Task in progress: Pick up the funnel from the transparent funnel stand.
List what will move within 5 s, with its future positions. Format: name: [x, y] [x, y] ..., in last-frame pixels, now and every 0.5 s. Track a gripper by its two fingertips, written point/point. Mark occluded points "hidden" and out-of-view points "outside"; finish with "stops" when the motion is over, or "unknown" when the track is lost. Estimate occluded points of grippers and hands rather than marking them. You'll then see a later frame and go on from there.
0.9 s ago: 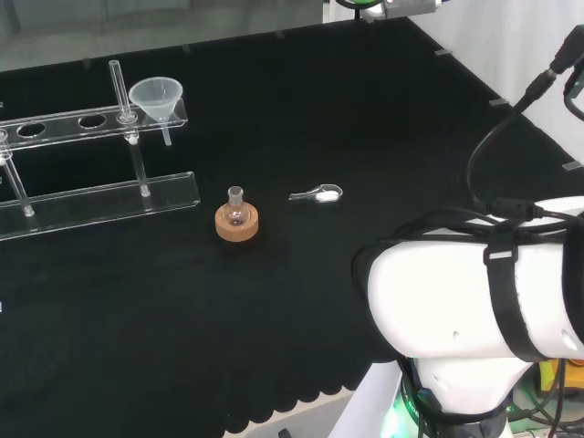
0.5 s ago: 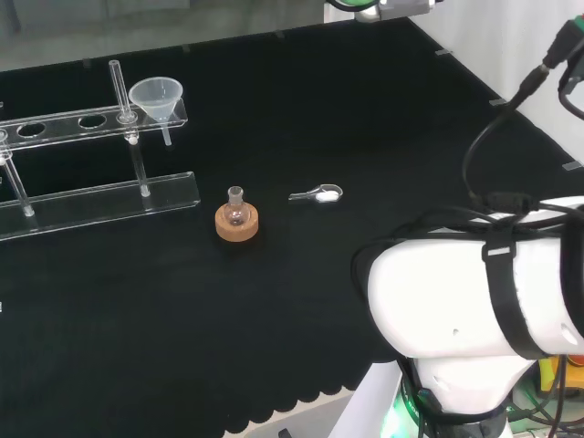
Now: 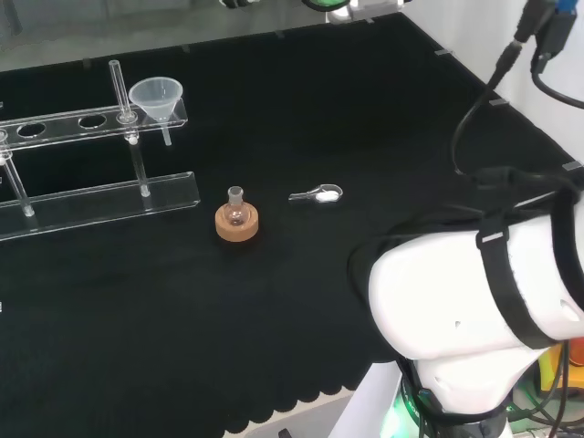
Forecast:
robot gripper: [230, 5]/[224, 1] [202, 22]/[194, 14] [174, 38]/[168, 29] [159, 52]/[152, 44] [147, 52]/[141, 43] [134, 69]/[130, 60] [130, 89]/[127, 79] [127, 105]/[127, 93] [126, 118]/[128, 103] [128, 121]/[130, 105] [136, 123]/[137, 107]

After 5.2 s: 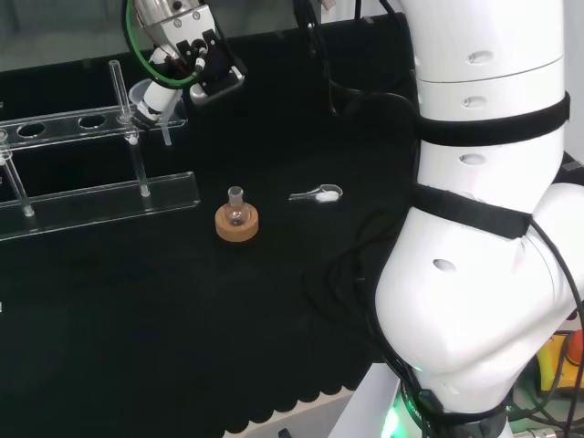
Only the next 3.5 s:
translucent plastic funnel: [158, 102] [158, 102] [158, 102] [158, 103] [155, 98] [157, 84] [164, 66] [170, 49]
robot gripper: [140, 125]/[141, 109] [140, 124]/[142, 109] [141, 123]/[143, 109] [143, 122]/[145, 110] [146, 117]/[147, 107] [152, 105]/[152, 96] [161, 91]/[161, 82] [170, 76]/[170, 67]

